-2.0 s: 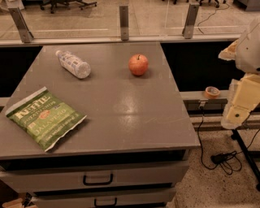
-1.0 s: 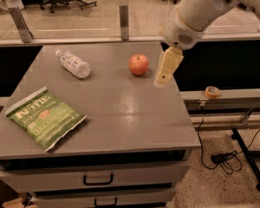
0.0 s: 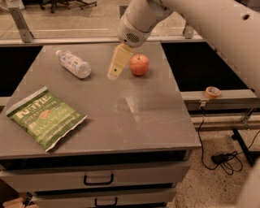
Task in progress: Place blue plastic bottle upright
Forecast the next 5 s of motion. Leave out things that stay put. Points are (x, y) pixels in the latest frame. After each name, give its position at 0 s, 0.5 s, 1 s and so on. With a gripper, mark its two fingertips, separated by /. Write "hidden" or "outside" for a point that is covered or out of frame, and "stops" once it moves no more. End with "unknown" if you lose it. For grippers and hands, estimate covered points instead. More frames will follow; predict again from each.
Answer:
clear plastic bottle with blue label: (74, 65) (74, 65) (74, 65) (74, 65) (74, 65) (74, 65) (74, 65) (74, 65) (75, 64) (77, 58) (83, 50)
robot gripper with yellow fingers: (111, 77)/(121, 35) (86, 69)/(101, 33) (68, 62)/(89, 34) (57, 59)/(83, 36) (55, 62)/(83, 41) (51, 66)/(86, 47) (49, 69)/(86, 50) (54, 71)/(83, 51) (62, 71)/(78, 57) (64, 64)/(79, 51) (70, 54)/(83, 42)

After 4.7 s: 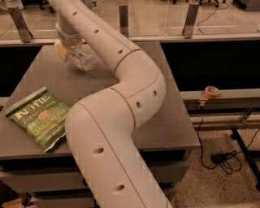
clear plastic bottle with blue label: (77, 56) (87, 47) (96, 37) (98, 36) (96, 34) (100, 34) (109, 37) (118, 37) (124, 38) (133, 49) (142, 55)
robot gripper with yellow fingers: (64, 61)/(79, 49) (73, 50)/(85, 39) (82, 39)/(91, 28) (83, 38)/(93, 27) (81, 35)/(91, 25) (86, 34)/(95, 24) (96, 37)/(106, 27) (107, 35)/(118, 26) (113, 36)/(126, 26) (122, 46)/(136, 37) (132, 53)/(145, 43)

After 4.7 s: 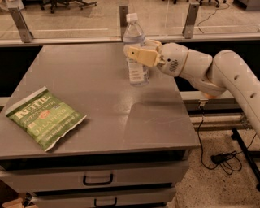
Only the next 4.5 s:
clear plastic bottle with blue label: (136, 52) (144, 56) (150, 61) (153, 67) (157, 74) (159, 74) (158, 76) (157, 77) stops
robot gripper with yellow fingers: (125, 50)/(139, 41) (135, 54)/(149, 44) (141, 60)/(155, 50) (146, 67)/(159, 56) (152, 74)/(163, 62) (154, 75)/(165, 62) (159, 83)/(165, 61) (166, 93)/(164, 58) (179, 89)/(175, 50) (188, 82)/(186, 45)

